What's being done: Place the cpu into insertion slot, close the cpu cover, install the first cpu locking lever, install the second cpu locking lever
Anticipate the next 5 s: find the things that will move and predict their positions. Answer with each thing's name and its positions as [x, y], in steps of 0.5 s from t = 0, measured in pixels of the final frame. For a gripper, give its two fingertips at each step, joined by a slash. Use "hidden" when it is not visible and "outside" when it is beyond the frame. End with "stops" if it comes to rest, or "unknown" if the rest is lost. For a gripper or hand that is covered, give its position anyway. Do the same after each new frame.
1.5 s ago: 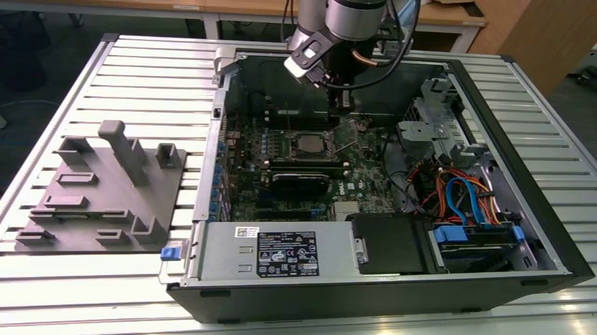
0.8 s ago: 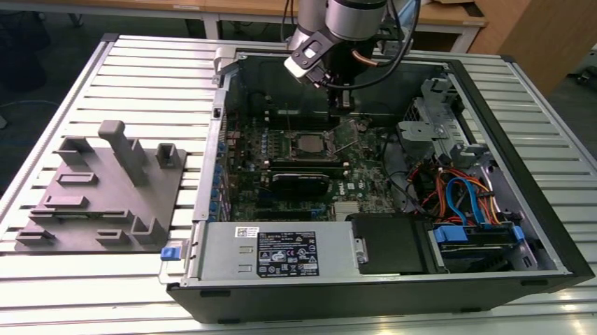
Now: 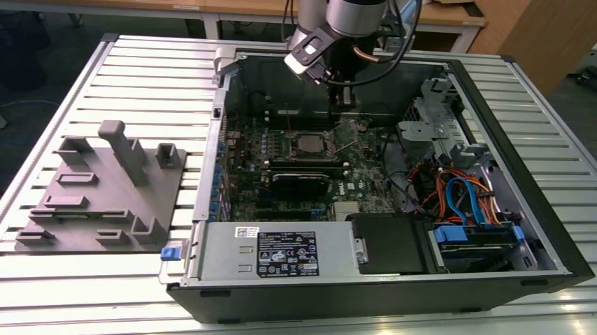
gripper: [332, 127]/[332, 127] [332, 126]/[332, 126] [332, 126]/[332, 126] [334, 126]/[334, 126] [334, 126]/[334, 126] [335, 126]/[335, 126] [336, 126]/[336, 126] [337, 126]/[337, 126] [340, 126]/[340, 126] stops

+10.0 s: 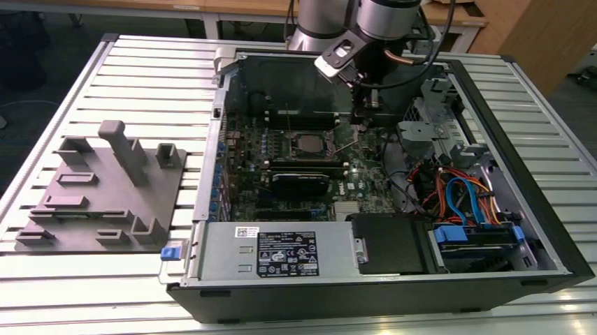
gripper: [354, 129]/[354, 129] [358, 129]/[358, 129] [362, 129]/[362, 129] [363, 131]/[363, 131] [365, 132]/[365, 132] [366, 134]/[366, 134] [366, 136]/[366, 136] [365, 137]/[365, 137] [363, 138]/[363, 138] [359, 137]/[359, 137] [358, 137]/[358, 137]

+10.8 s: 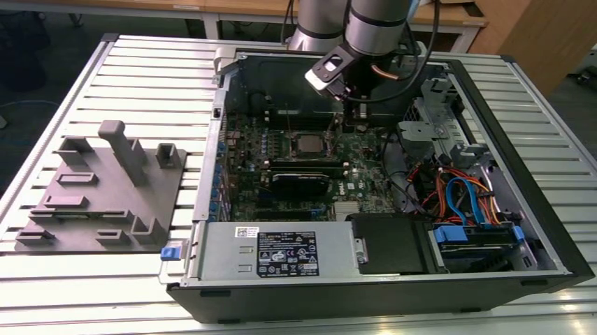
metal cpu socket cover: [335, 131] [334, 130] [333, 130] [332, 130] [331, 130] [330, 130] [318, 138] [311, 143] stops
gripper: [346, 137]/[346, 137] [345, 137]/[345, 137] [343, 137]/[343, 137] [342, 137]/[342, 137] [341, 137]/[341, 137] [340, 137]/[340, 137] [339, 137]/[339, 137] [339, 137]/[339, 137] [338, 138]/[338, 138] stops

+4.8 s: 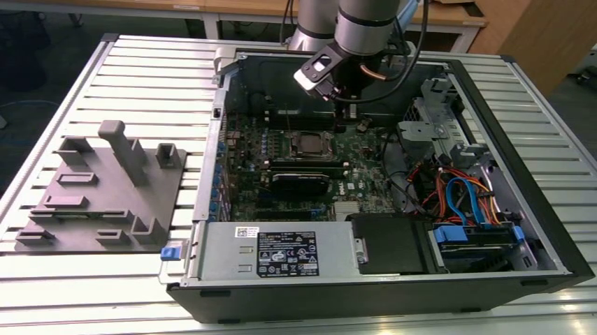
gripper: [337, 138]/[337, 138] [326, 140]/[326, 140] [318, 142]/[318, 142] [312, 143]/[312, 143] [309, 144]/[309, 144] [305, 147]/[305, 147] [300, 150]/[300, 149] stops

